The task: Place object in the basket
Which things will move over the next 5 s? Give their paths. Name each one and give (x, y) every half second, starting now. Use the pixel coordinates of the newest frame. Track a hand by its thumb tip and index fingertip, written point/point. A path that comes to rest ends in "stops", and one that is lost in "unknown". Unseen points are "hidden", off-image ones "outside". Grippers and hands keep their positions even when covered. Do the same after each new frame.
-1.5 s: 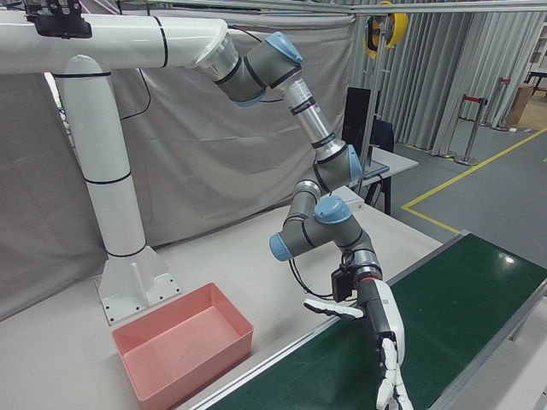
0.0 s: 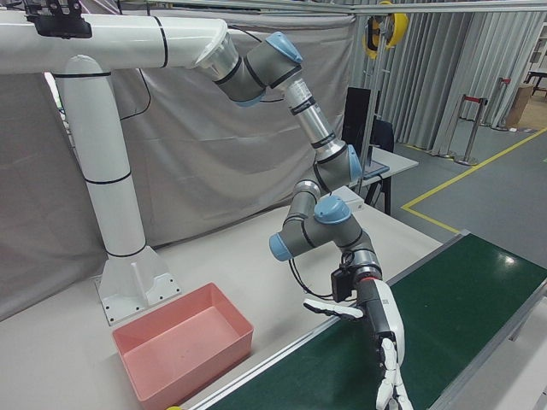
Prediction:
plastic bottle with yellow cap: (174, 408) (182, 407) (189, 405) (195, 404) (201, 403) (207, 402) (212, 401) (217, 400) (221, 399) (226, 398) (230, 397)
five-fingered robot hand: (305, 302)/(380, 407) (305, 302)/(380, 407) (305, 302)/(380, 407) (305, 302)/(380, 407) (305, 302)/(380, 407) (304, 303)/(379, 407) (300, 307)/(375, 408) (296, 311)/(372, 408) (288, 316)/(363, 408) (278, 320)/(352, 408) (267, 326)/(340, 408)

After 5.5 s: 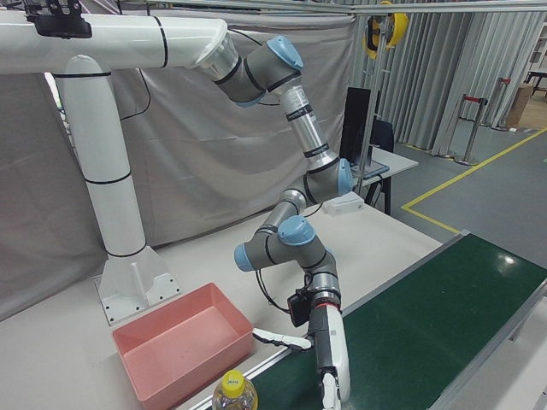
plastic bottle with yellow cap: (234, 395) (238, 394) (244, 393) (247, 393) (250, 392) (244, 388) (236, 384) (226, 373) (210, 348) (195, 324) (185, 311)
five-fingered robot hand: (254, 332)/(326, 408) (237, 349)/(309, 408) (228, 356)/(300, 408) (221, 357)/(287, 408) (214, 358)/(275, 408) (215, 356)/(254, 407) (217, 353)/(231, 404) (215, 345)/(210, 393) (200, 323)/(193, 365) (185, 301)/(177, 336) (174, 282)/(165, 318)

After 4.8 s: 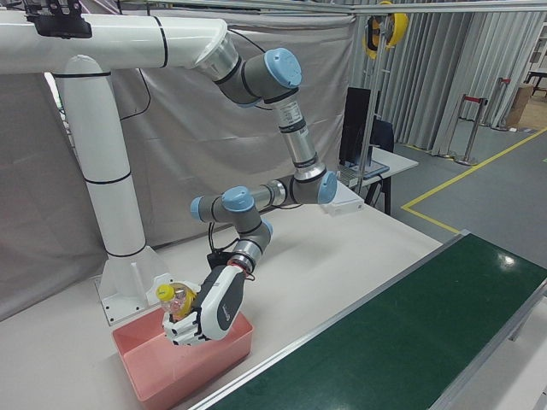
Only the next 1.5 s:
plastic bottle with yellow cap: (184, 307) (186, 320) (189, 332) (191, 345)
five-fingered robot hand: (175, 285)/(166, 316) (173, 274)/(163, 321) (170, 262)/(161, 326) (168, 251)/(158, 331)

